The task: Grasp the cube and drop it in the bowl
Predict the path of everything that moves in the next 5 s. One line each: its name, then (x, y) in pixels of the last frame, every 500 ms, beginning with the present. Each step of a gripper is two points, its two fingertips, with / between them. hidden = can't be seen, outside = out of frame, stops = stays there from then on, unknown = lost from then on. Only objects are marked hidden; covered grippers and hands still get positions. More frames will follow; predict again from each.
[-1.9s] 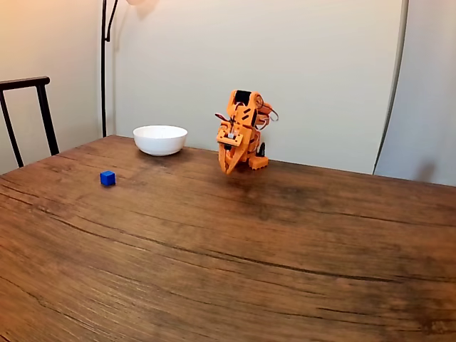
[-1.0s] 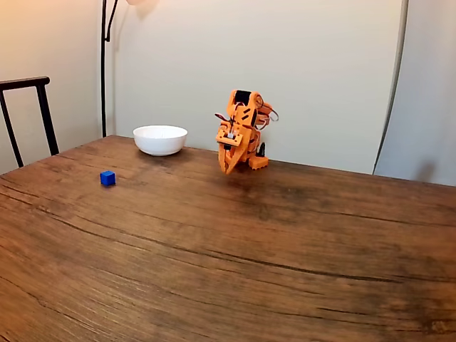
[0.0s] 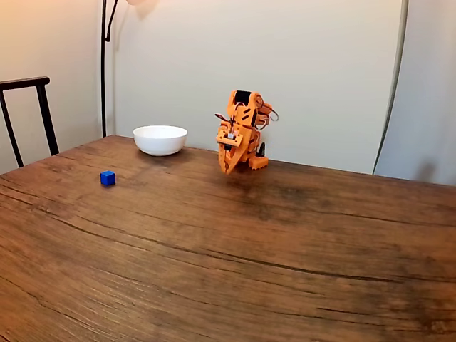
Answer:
gripper: (223, 169)/(223, 169) (213, 151)/(213, 151) (199, 137)/(199, 137) (193, 125)/(188, 124) (189, 93)/(185, 93) (168, 86)/(164, 87) (144, 102)/(141, 105) (127, 122)/(127, 126) (106, 135)/(112, 137) (104, 167)/(113, 164) (100, 180)/(110, 174)

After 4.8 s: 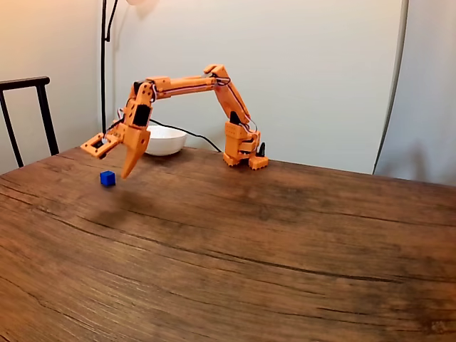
blue cube: (108, 178) (108, 178) (108, 178) (108, 178) (110, 179) (113, 180) (118, 180) (120, 160) (115, 130) (130, 108) (162, 95)
gripper: (101, 175)/(110, 170) (100, 180)/(110, 175) (97, 181)/(105, 177) (96, 191)/(104, 186) (101, 193)/(109, 187) (100, 193)/(104, 191) (102, 193)/(105, 191) (99, 166)/(102, 165) (94, 120)/(97, 122) (111, 101)/(114, 103) (151, 88)/(153, 90)

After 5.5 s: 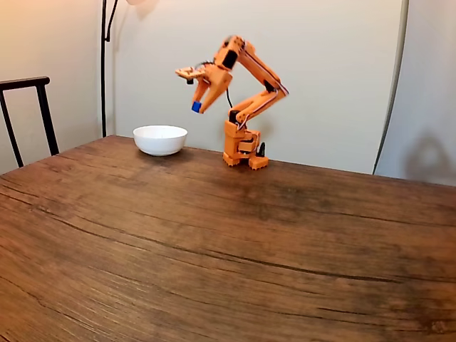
blue cube: (197, 107) (187, 107) (173, 114) (162, 125) hidden hidden hidden hidden hidden hidden hidden
gripper: (185, 103)/(185, 105) (174, 98)/(176, 100) (157, 108)/(161, 110) (145, 121)/(151, 123) (142, 114)/(158, 119) (158, 101)/(162, 104) (194, 107)/(194, 107) (224, 113)/(224, 113) (237, 122)/(237, 122) (234, 145)/(234, 145) (232, 163)/(232, 163)

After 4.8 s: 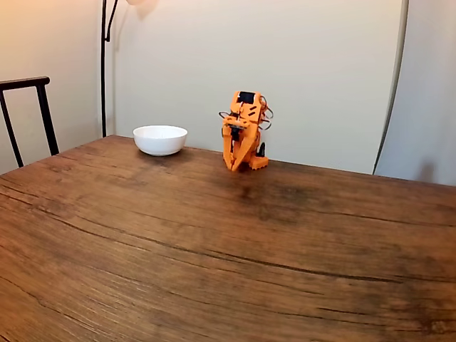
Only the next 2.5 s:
gripper: (233, 159)/(233, 159) (232, 170)/(232, 170) stops

